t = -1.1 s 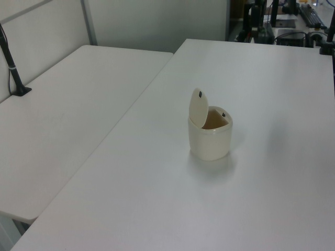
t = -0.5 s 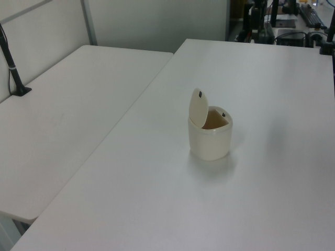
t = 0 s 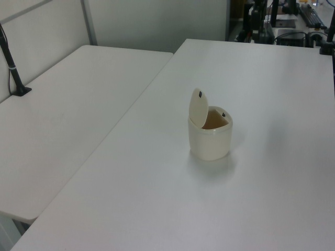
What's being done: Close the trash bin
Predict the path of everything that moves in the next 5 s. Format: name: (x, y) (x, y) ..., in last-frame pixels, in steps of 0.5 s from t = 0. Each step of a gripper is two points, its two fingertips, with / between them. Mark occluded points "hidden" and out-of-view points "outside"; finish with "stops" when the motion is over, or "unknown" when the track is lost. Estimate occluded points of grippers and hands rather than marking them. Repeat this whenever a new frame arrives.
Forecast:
cream trash bin lid: (198, 108) (198, 108) (198, 108) (198, 108) (199, 109) (203, 110) (209, 114) (210, 119) stops
gripper: (260, 32)/(256, 40) (253, 40)/(253, 40) (226, 51)/(226, 51) (191, 73)/(191, 73) (182, 92)/(182, 92) (203, 99)/(203, 99) (216, 106)/(216, 106) (217, 115)/(218, 115) (216, 110)/(216, 110) (228, 66)/(228, 66) (252, 40)/(252, 40)

